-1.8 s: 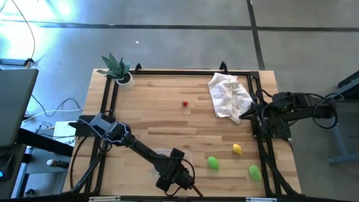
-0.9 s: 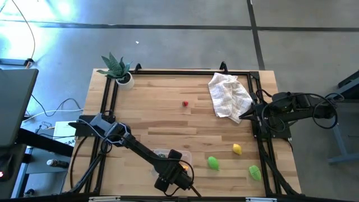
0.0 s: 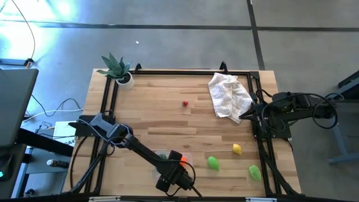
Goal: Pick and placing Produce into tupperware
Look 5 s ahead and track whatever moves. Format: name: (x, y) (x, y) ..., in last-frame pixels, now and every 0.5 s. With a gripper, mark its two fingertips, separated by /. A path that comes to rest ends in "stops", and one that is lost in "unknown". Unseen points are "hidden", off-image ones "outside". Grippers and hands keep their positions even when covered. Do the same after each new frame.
robot's left gripper: (172, 165)/(167, 176) (172, 165)/(167, 176) (171, 163)/(165, 176) (171, 164)/(166, 176) (180, 146)/(176, 158) (189, 114)/(187, 125) (197, 95)/(198, 103) (198, 98)/(199, 104) (194, 99)/(195, 105) (186, 100)/(188, 105) (185, 102)/(186, 107)

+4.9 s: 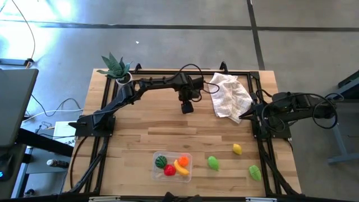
robot's left gripper: (185, 101)/(186, 107) (184, 104)/(186, 109) (184, 106)/(185, 111) (185, 109)/(187, 114) (186, 111)/(187, 117) (185, 109)/(183, 115) (186, 108)/(183, 113) (186, 109)/(181, 113) (187, 110)/(182, 113) (190, 112)/(184, 115) (189, 112)/(183, 116)

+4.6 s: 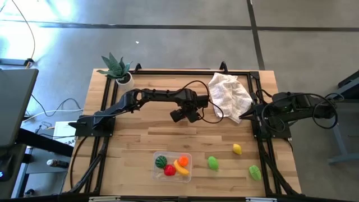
robot's left gripper: (190, 112)/(184, 115) (188, 113)/(183, 116) (187, 112)/(182, 115) (186, 111)/(181, 115) (186, 111)/(181, 114) (186, 111)/(181, 114) (185, 111)/(182, 114) (189, 109)/(185, 112) (189, 112)/(186, 117) (179, 140)/(176, 146) (177, 156)/(173, 161)

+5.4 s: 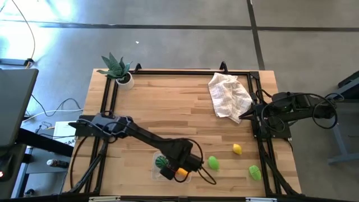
robot's left gripper: (179, 158)/(176, 163) (178, 160)/(174, 165) (175, 160)/(172, 164) (175, 160)/(172, 165) (175, 160)/(172, 166) (175, 160)/(171, 169) (177, 157)/(172, 165) (186, 134)/(181, 143) (188, 99)/(184, 109) (187, 98)/(182, 107) (183, 110)/(178, 118)

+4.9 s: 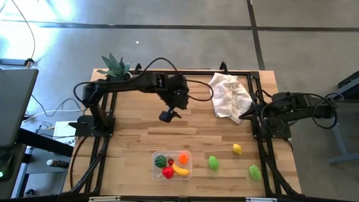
robot's left gripper: (186, 109)/(181, 117) (173, 107)/(169, 117) (161, 111)/(159, 121) (153, 118)/(150, 127) (151, 123)/(147, 133) (150, 127)/(144, 136) (149, 126)/(144, 135) (146, 128)/(143, 133) stops
robot's right gripper: (238, 118)/(238, 117) (238, 118)/(238, 117) (238, 118)/(238, 117) (238, 118)/(238, 117) (238, 118)/(238, 117) (238, 118)/(238, 117) (238, 118)/(238, 117) (238, 118)/(238, 117) (238, 118)/(238, 117) (237, 116)/(237, 115) (246, 98)/(245, 98)

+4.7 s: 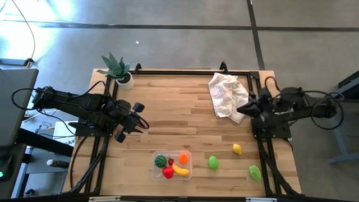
robot's right gripper: (236, 110)/(236, 110) (254, 99)/(254, 99) (240, 112)/(241, 112) (241, 132)/(242, 132) (241, 141)/(245, 139) (236, 146)/(241, 143) (233, 150)/(238, 147) (233, 153)/(240, 149) (235, 158)/(243, 154) stops

